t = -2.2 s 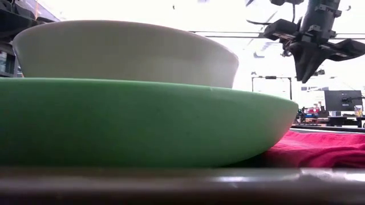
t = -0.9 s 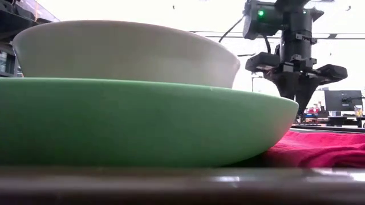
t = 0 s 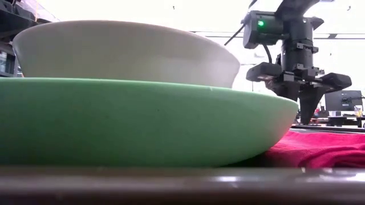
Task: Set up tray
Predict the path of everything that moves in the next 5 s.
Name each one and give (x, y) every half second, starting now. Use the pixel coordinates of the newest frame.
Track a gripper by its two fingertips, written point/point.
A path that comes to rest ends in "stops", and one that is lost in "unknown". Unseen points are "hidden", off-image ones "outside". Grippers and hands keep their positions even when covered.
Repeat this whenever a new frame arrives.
robot's left gripper: (32, 11)/(22, 7) (32, 11)/(22, 7) (32, 11)/(23, 7) (32, 11)/(22, 8) (32, 14)/(22, 11) (31, 17)/(21, 13) (30, 24)/(20, 21) (30, 25)/(20, 22) stops
robot's right gripper: (289, 123)/(300, 124) (294, 131)/(305, 133) (288, 133)/(299, 135) (289, 142)/(300, 143) (291, 143)/(298, 143) (292, 143)/(298, 144) (295, 144)/(302, 144) (293, 143)/(300, 144) (296, 144)/(298, 144) stops

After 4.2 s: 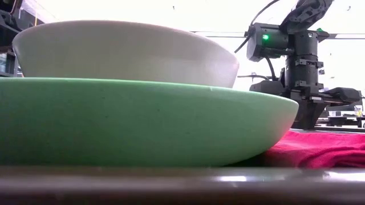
grey-blue utensil: (311, 130) (310, 129) (309, 129) (311, 125) (315, 120) (318, 101) (322, 90) (316, 87) (311, 96) (309, 106) (308, 116)
robot's left gripper: (29, 27)/(19, 25) (29, 27)/(19, 24) (29, 27)/(19, 25) (28, 27)/(18, 24) (28, 27)/(17, 24) (28, 27)/(17, 24) (27, 31)/(17, 28) (27, 31)/(17, 29) (27, 35)/(16, 33) stops
robot's right gripper: (296, 144)/(298, 144) (297, 144)/(297, 144) (296, 137)/(296, 137) (297, 135)/(297, 135) (300, 123)/(300, 123) (295, 105)/(295, 105) (307, 98)/(307, 98) (288, 95)/(288, 95) (282, 108)/(282, 108) (270, 112)/(271, 112) (277, 123)/(277, 123)

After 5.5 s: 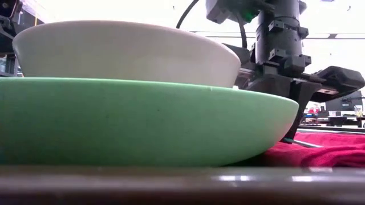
robot's right gripper: (277, 142)/(277, 142) (280, 143)/(280, 143) (280, 141)/(284, 142) (270, 134)/(277, 136) (276, 134)/(281, 135) (278, 112)/(283, 113) (292, 97)/(296, 97) (288, 90)/(291, 90) (298, 89)/(302, 88) (289, 91)/(294, 91) (251, 93)/(255, 94)

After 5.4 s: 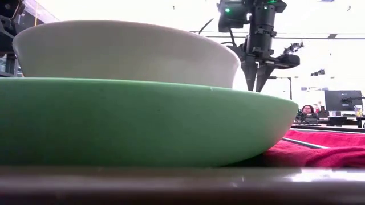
robot's left gripper: (26, 35)/(16, 33) (26, 35)/(16, 33) (26, 35)/(16, 32) (26, 36)/(16, 33) (26, 36)/(16, 32) (27, 36)/(17, 33) (27, 37)/(18, 34) (26, 41)/(17, 39) stops
robot's right gripper: (251, 94)/(255, 94) (251, 95)/(255, 95) (249, 101)/(254, 101) (249, 105)/(256, 105) (249, 119)/(257, 121) (249, 125)/(257, 127) (250, 137)/(258, 137) (253, 138)/(257, 137) (254, 137)/(254, 137) (255, 137)/(255, 137) (259, 134)/(259, 134)

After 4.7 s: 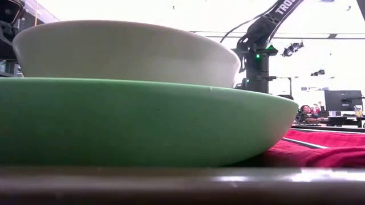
grey-blue fork: hidden hidden hidden (276, 124) (286, 116) (294, 110) (301, 104) (306, 98) (312, 93) (314, 84) (302, 72)
robot's left gripper: (25, 44)/(15, 41) (25, 44)/(15, 41) (26, 44)/(16, 41) (26, 44)/(16, 41) (26, 44)/(16, 41) (25, 44)/(15, 41) (25, 44)/(15, 41) (26, 44)/(16, 41) (24, 49)/(15, 46) (13, 47)/(2, 44) (8, 52)/outside
robot's right gripper: (256, 138)/(256, 138) (262, 134)/(262, 134) (264, 134)/(264, 134) (268, 127)/(268, 127) (274, 117)/(274, 117) (282, 116)/(283, 116) (287, 112)/(287, 112) (285, 104)/(285, 104) (285, 102)/(285, 102) (283, 94)/(283, 94) (270, 84)/(271, 84)

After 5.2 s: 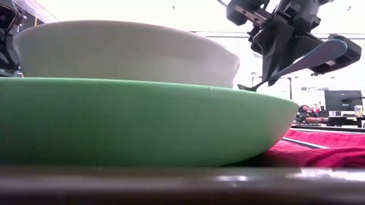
green plate: (137, 122) (137, 122) (137, 122) (137, 122) (137, 122) (131, 120) (122, 118) stops
white bowl: (126, 64) (126, 64) (126, 64) (126, 64) (126, 64) (118, 61) (105, 57) stops
grey-blue fork: (294, 68) (296, 78) (298, 87) (301, 95) (300, 99) (300, 107) (298, 119) (298, 124) stops
robot's right gripper: (264, 81)/(264, 81) (260, 92)/(260, 92) (251, 99)/(251, 99) (258, 107)/(258, 107) (255, 106)/(255, 106) (262, 120)/(262, 120) (256, 126)/(256, 126) (262, 131)/(262, 131) stops

